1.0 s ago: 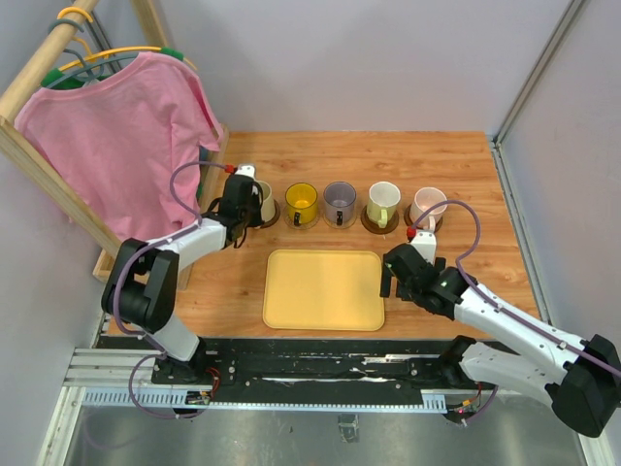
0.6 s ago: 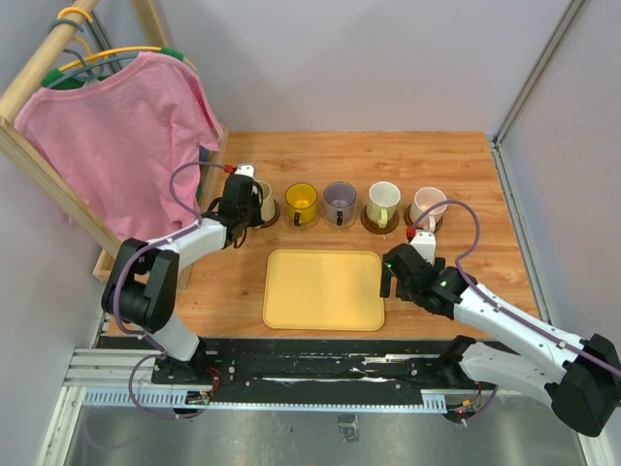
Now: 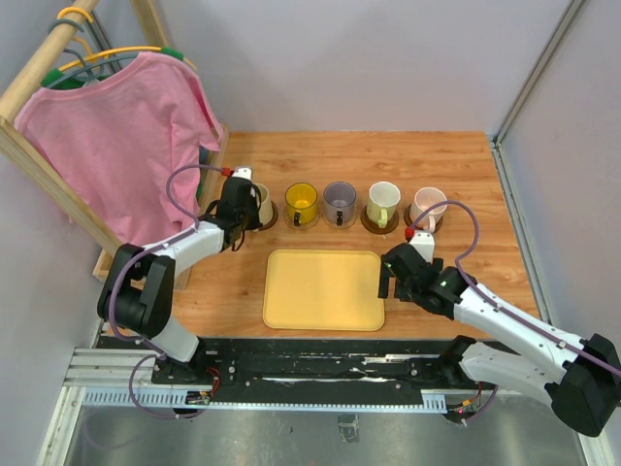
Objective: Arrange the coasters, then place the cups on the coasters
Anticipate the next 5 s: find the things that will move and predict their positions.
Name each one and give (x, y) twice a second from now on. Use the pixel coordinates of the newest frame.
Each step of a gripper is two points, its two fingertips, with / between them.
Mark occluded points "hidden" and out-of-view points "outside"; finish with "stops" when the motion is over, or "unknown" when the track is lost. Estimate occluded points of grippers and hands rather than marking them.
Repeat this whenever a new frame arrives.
robot's left gripper: (252, 216)/(256, 216) (238, 212)/(268, 209) (230, 212)/(260, 206) (253, 263)/(277, 261) (258, 271)/(280, 270) (267, 284)/(273, 284) (268, 289)/(272, 289) (265, 292)/(278, 290) (251, 268)/(282, 263) (218, 240)/(252, 230) (180, 231)/(211, 211)
robot's right gripper: (385, 286)/(420, 289) (384, 286)/(419, 288) (390, 278)/(413, 280) (385, 283)/(402, 285) (378, 293)/(392, 294) (379, 296)/(384, 296) (383, 300)/(385, 301) (380, 303)/(390, 304) (380, 285)/(415, 287) (437, 251)/(475, 264) (485, 242)/(518, 269)

